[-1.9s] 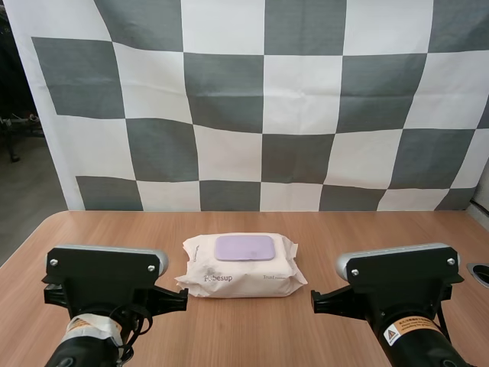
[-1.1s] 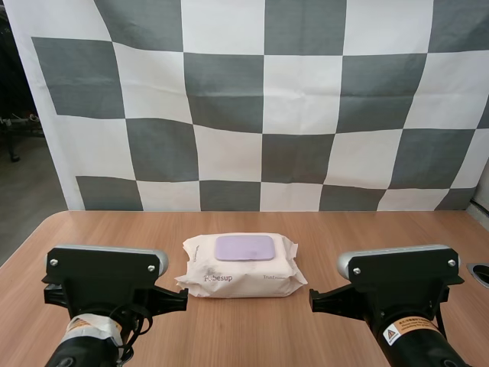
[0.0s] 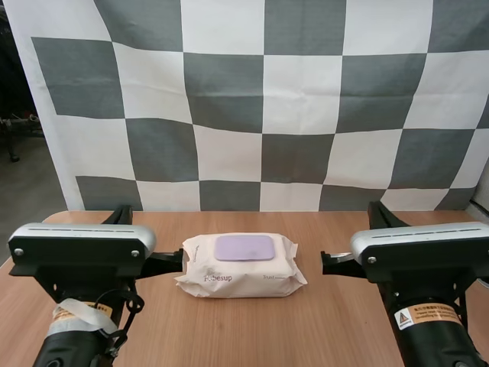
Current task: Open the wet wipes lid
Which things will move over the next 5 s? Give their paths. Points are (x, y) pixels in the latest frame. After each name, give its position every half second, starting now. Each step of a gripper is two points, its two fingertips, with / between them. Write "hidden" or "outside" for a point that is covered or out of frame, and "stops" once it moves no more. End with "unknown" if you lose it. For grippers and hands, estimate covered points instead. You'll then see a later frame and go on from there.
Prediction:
robot's left gripper: (127, 212)/(127, 212) (89, 120)/(89, 120) (85, 3)/(85, 3) (128, 117)/(128, 117) (149, 193)/(149, 193) (200, 246)/(200, 246) (183, 251)/(183, 251) (178, 256)/(180, 259) (169, 264)/(188, 280) (183, 264)/(201, 279) (179, 259)/(200, 275)
robot's right gripper: (378, 208)/(378, 208) (448, 103)/(448, 103) (412, 33)/(413, 33) (407, 80)/(407, 80) (378, 158)/(378, 158) (361, 189)/(361, 189) (362, 192)/(362, 192) (359, 194)/(359, 194) (359, 203)/(360, 202) stops

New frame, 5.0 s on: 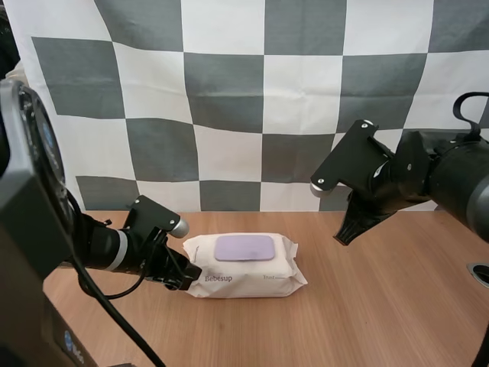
wet wipes pack: (241, 266) (241, 266) (241, 266) (241, 266) (241, 267) (241, 268) (242, 268) (249, 268) (250, 269) stops
robot's left gripper: (179, 259)/(200, 275) (195, 265)/(215, 279) (192, 265)/(211, 279) (190, 263)/(211, 277) (189, 262)/(210, 276) (192, 273)/(212, 285) (203, 281)/(204, 282) (220, 279)/(220, 279) (220, 283)/(220, 283) (219, 288)/(220, 288) (219, 287)/(220, 288)
robot's right gripper: (359, 203)/(360, 202) (359, 201)/(360, 200) (359, 201)/(360, 200) (359, 201)/(360, 200) (359, 200)/(360, 199) (359, 199)/(360, 197) (358, 199)/(359, 198) (282, 241)/(284, 233) (278, 276)/(276, 248) (273, 264)/(272, 238) (258, 262)/(258, 236)

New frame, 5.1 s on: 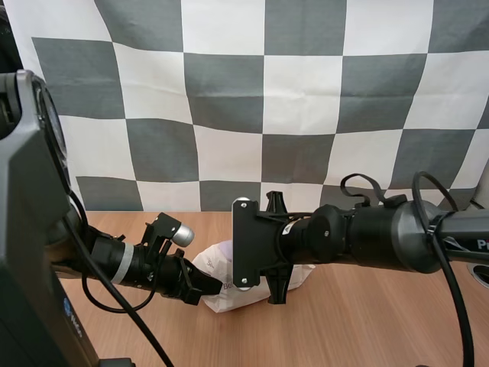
purple wipes lid: (249, 248) (249, 248) (249, 248) (248, 248) (248, 244) (246, 245) (246, 245) (246, 245) (246, 245) (245, 240) (242, 229)
robot's right gripper: (255, 260)/(255, 234) (256, 260)/(255, 234) (267, 262)/(268, 236) (260, 261)/(261, 236) (260, 251)/(260, 247) (251, 212)/(251, 212) (256, 226)/(256, 226) (282, 267)/(282, 267) (268, 258)/(268, 258) (264, 242)/(264, 242) (255, 227)/(255, 226)

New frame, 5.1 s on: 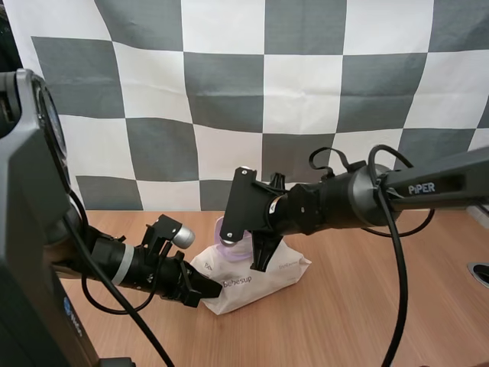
purple wipes lid: (241, 227) (234, 220) (229, 228) (231, 226) (238, 225) stops
robot's left gripper: (219, 291)/(219, 292) (218, 291)/(219, 292) (218, 292)/(219, 292) (203, 287)/(209, 292) (170, 250)/(193, 265) (165, 196)/(165, 196) (164, 152)/(164, 152) (97, 154)/(97, 154) (109, 229)/(109, 229) (132, 251)/(132, 251) (143, 261)/(143, 261)
robot's right gripper: (253, 224)/(253, 224) (245, 212)/(245, 212) (243, 211)/(243, 211) (248, 205)/(248, 204) (253, 197)/(264, 179) (325, 152)/(325, 152) (368, 173)/(368, 173) (371, 114)/(371, 114) (354, 175)/(354, 175) (352, 243)/(352, 243) (346, 247)/(346, 247)

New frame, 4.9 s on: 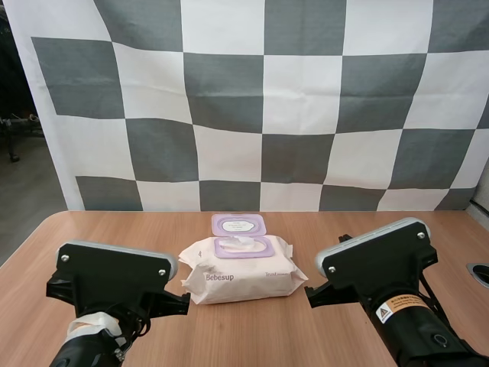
robot's left gripper: (141, 261)/(141, 261) (155, 261)/(155, 261) (153, 260)/(153, 260) (148, 261)/(148, 261) (141, 260)/(141, 260) (138, 250)/(138, 250) (138, 249)/(138, 249) (142, 266)/(142, 266) (141, 261)/(141, 261) stops
robot's right gripper: (348, 242)/(348, 242) (346, 253)/(346, 253) (354, 235)/(354, 235) (356, 229)/(356, 229) (341, 267)/(341, 267) stops

